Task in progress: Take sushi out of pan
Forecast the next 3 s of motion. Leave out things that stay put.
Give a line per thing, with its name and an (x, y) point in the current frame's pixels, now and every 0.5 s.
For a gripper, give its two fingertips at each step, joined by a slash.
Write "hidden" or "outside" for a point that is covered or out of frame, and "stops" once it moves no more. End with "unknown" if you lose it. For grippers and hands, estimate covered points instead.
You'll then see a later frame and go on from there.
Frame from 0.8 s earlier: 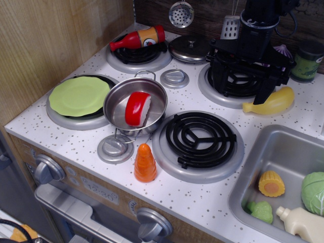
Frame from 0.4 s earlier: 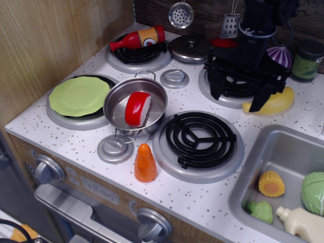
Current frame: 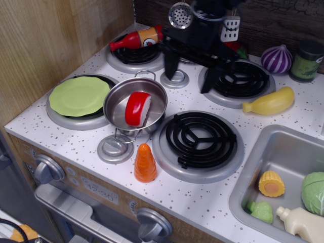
red and white sushi: (138, 109) (137, 109) (134, 109) (133, 109) (123, 98) (95, 70) (70, 57)
black robot gripper: (169, 79)/(204, 93) (112, 87)/(147, 98) (110, 95)/(142, 107) (117, 106)/(142, 115) (111, 100)/(133, 109) (84, 73)/(105, 83) (61, 59)/(82, 69)

